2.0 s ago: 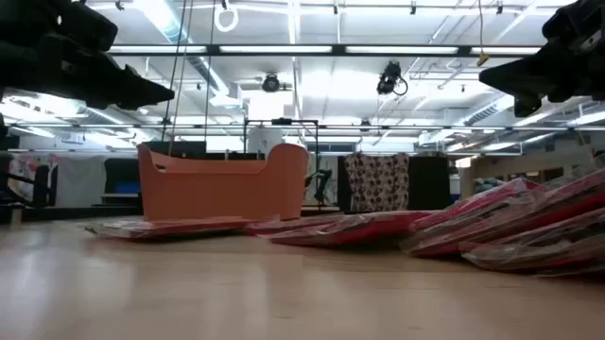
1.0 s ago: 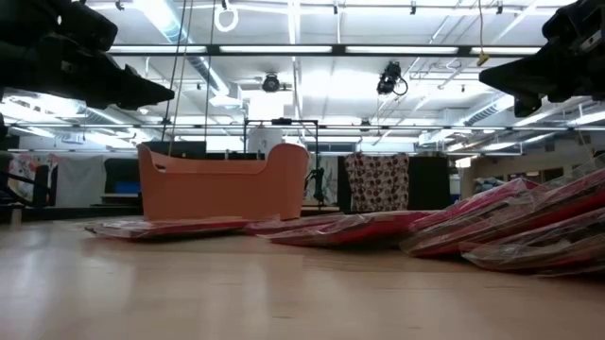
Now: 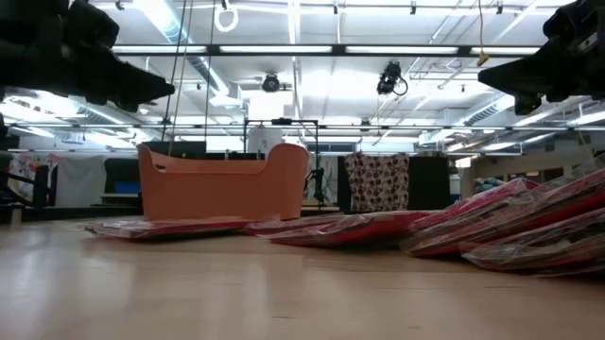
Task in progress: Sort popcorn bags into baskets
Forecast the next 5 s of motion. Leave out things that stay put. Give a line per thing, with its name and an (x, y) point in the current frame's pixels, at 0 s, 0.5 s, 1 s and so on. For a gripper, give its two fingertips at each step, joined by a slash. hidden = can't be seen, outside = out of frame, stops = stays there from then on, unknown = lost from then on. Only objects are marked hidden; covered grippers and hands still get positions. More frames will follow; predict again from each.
robot's left gripper: (174, 89)/(167, 81) (177, 68)/(171, 53) (177, 58)/(170, 41) (181, 34)/(174, 20) (185, 44)/(180, 30) (190, 72)/(183, 52) (162, 137)/(151, 118) (138, 208)/(136, 196) (141, 229)/(141, 221) (144, 229)/(144, 220) (147, 227)/(147, 218)
robot's right gripper: (477, 76)/(476, 77) (495, 0)/(494, 4) (483, 28)/(482, 30) (445, 47)/(445, 49) (411, 103)/(409, 107) (368, 130)/(364, 128) (304, 136)/(301, 131) (258, 170)/(252, 156) (237, 224)/(226, 200) (213, 221)/(207, 205) (210, 201)/(205, 189)

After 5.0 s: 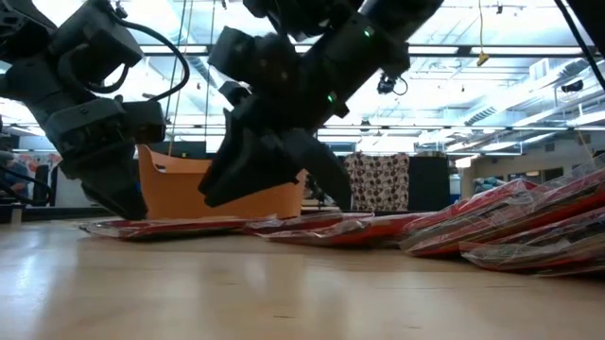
red wrapped popcorn bag: (168, 228) (167, 228) (159, 228) (175, 204) (191, 180) (203, 139) (207, 105) (235, 131) hidden hidden hidden
red wrapped popcorn bag: (307, 224) (307, 224) (308, 222) (313, 222) (318, 223) stops
robot's left gripper: (147, 227)/(147, 218) (149, 225)/(149, 216) (149, 225)/(149, 216) (179, 166)/(173, 148) (181, 96)/(169, 71) (179, 59)/(166, 34) (175, 33)/(168, 13) (172, 32)/(167, 12) (180, 63)/(176, 47) (184, 120)/(180, 106) (186, 155)/(180, 143)
robot's right gripper: (210, 201)/(205, 189) (212, 237)/(204, 218) (206, 238)/(203, 230) (212, 204)/(211, 204) (215, 163)/(215, 163) (212, 116)/(212, 116) (212, 78)/(212, 78) (234, 113)/(234, 112) (229, 133)/(235, 130) (271, 128)/(268, 124) (334, 151)/(322, 143)

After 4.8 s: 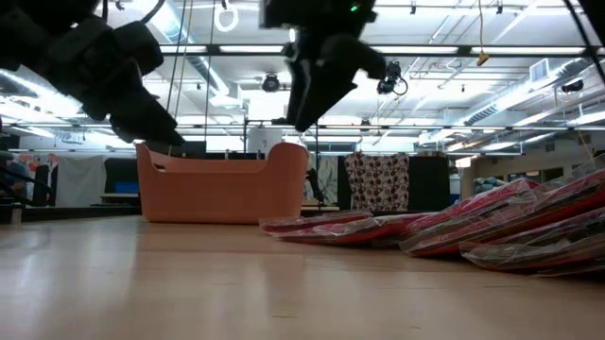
red wrapped popcorn bag: (359, 229) (359, 229) (359, 229) (358, 228) (332, 189) (289, 124) (254, 72) hidden hidden hidden hidden
red wrapped popcorn bag: (320, 223) (320, 223) (320, 223) (320, 222) (315, 223) (307, 224) (301, 225) stops
red wrapped popcorn bag: (467, 212) (467, 212) (467, 212) (465, 215) (451, 219) (430, 224) (414, 228) stops
red wrapped popcorn bag: (512, 216) (512, 216) (512, 216) (512, 216) (505, 218) (492, 220) (482, 222) stops
robot's left gripper: (182, 144)/(177, 131) (196, 170)/(191, 161) (226, 173)/(221, 168) (222, 164)/(214, 162) (218, 140)/(207, 136) (201, 78)/(188, 67) (193, 21)/(180, 2) (182, 0)/outside (179, 1)/outside (178, 44)/(168, 26) (193, 95)/(186, 86)
robot's right gripper: (301, 131)/(293, 124) (387, 177)/(370, 168) (450, 204)/(414, 192) (433, 228)/(410, 216) (417, 215)/(415, 215) (344, 93)/(344, 93) (276, 49)/(276, 49) (266, 72)/(266, 72) (251, 131)/(251, 131) (249, 116)/(254, 114) (286, 129)/(282, 123)

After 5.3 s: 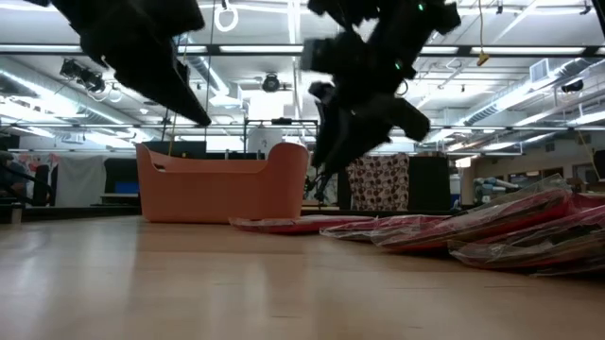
red wrapped popcorn bag: (301, 225) (301, 225) (300, 222) (290, 202) (262, 161) (233, 120) hidden hidden hidden hidden hidden
red wrapped popcorn bag: (414, 228) (414, 228) (414, 228) (415, 228) (416, 228) (417, 228) (417, 228) (417, 228) (417, 228) (415, 228) (406, 215)
red wrapped popcorn bag: (482, 222) (482, 222) (482, 222) (482, 222) (482, 222) (482, 222) (482, 222) (482, 222) (482, 222) (477, 224) (466, 229)
robot's left gripper: (210, 127)/(206, 124) (211, 137)/(205, 135) (211, 137)/(206, 135) (204, 45)/(187, 22) outside outside outside (194, 34)/(188, 24) (222, 89)/(218, 90) (236, 95)/(233, 97) (221, 86)/(210, 86)
robot's right gripper: (326, 177)/(315, 167) (336, 219)/(323, 205) (339, 230)/(333, 224) (295, 171)/(295, 170) (246, 66)/(246, 66) (248, 98)/(248, 98) (253, 125)/(259, 124) (300, 108)/(293, 107) (440, 188)/(415, 182) (476, 227)/(454, 216) (438, 206)/(436, 205)

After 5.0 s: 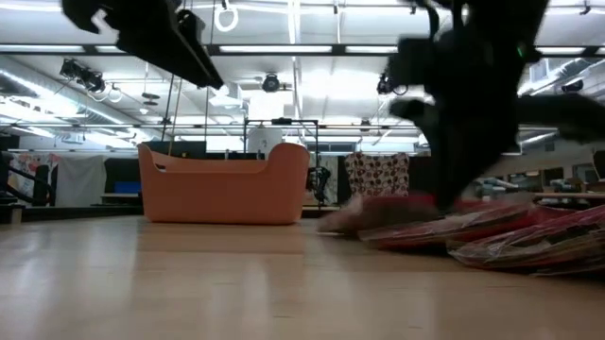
red wrapped popcorn bag: (406, 215) (280, 119) (228, 70) (236, 116) hidden hidden hidden hidden hidden hidden hidden
red wrapped popcorn bag: (466, 229) (453, 231) stops
robot's left gripper: (221, 86)/(210, 86) (200, 19)/(185, 4) (181, 7)/outside (189, 13)/outside (189, 13)/outside (185, 38)/(177, 24) (203, 86)/(197, 87) (232, 96)/(224, 98) (234, 105)/(229, 106) (237, 106)/(234, 107) (238, 106)/(234, 107)
robot's right gripper: (438, 206)/(436, 205) (306, 92)/(306, 92) (252, 47)/(252, 47) (246, 97)/(247, 97) (240, 149)/(245, 147) (276, 94)/(276, 95) (400, 118)/(382, 119) (497, 143)/(467, 147) (549, 152)/(506, 148) (528, 200)/(490, 190) (529, 230)/(499, 220)

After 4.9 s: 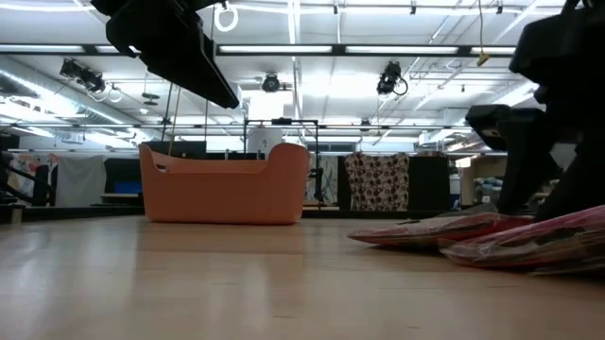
red wrapped popcorn bag: (452, 231) (444, 225) (369, 165) (333, 120) (311, 81) (288, 66) (263, 86) (244, 124) (230, 161) (216, 172) (216, 172)
red wrapped popcorn bag: (544, 241) (540, 240) (515, 239) (510, 239) stops
robot's left gripper: (238, 106)/(234, 107) (238, 106)/(235, 106) (275, 131)/(265, 140) (275, 141)/(267, 146) (269, 140)/(267, 141) (245, 63)/(243, 64) (238, 101)/(237, 102) (217, 143)/(217, 144) (201, 148)/(204, 153) (217, 135)/(215, 131) (222, 148)/(223, 152)
robot's right gripper: (536, 227)/(501, 216) (487, 219)/(486, 218) (381, 123)/(381, 123) (342, 79)/(342, 79) (335, 52)/(332, 63) (392, 34)/(388, 52) (393, 60)/(389, 75) (386, 62)/(382, 76) (383, 64)/(379, 76) (421, 126)/(412, 132) (436, 139)/(425, 145)

